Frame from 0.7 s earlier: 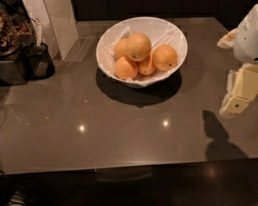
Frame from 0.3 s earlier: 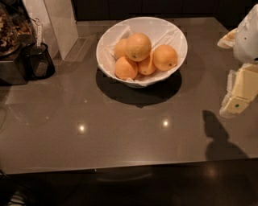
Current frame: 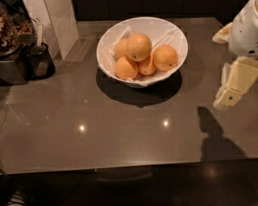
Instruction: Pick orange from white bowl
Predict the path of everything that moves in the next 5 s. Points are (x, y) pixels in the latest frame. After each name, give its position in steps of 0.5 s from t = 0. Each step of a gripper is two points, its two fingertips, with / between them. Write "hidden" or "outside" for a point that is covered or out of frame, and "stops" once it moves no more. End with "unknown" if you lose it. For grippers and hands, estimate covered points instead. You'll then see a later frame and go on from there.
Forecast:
robot gripper: (219, 106)/(214, 39) (201, 80)/(196, 17) (191, 69)/(185, 8) (180, 65)/(174, 8) (164, 63)/(156, 14) (161, 62)/(155, 14) (153, 62)/(148, 17) (144, 63)/(140, 22) (139, 64)/(135, 28) (135, 62)/(133, 33) (134, 60)/(133, 35)

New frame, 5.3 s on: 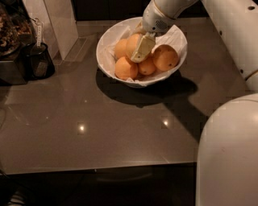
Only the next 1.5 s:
orange: (139, 47) (141, 40) (157, 40) (169, 44)
robot gripper: (134, 60)/(133, 35) (137, 54)/(134, 26) (152, 57)/(146, 24) (163, 63)/(155, 27)

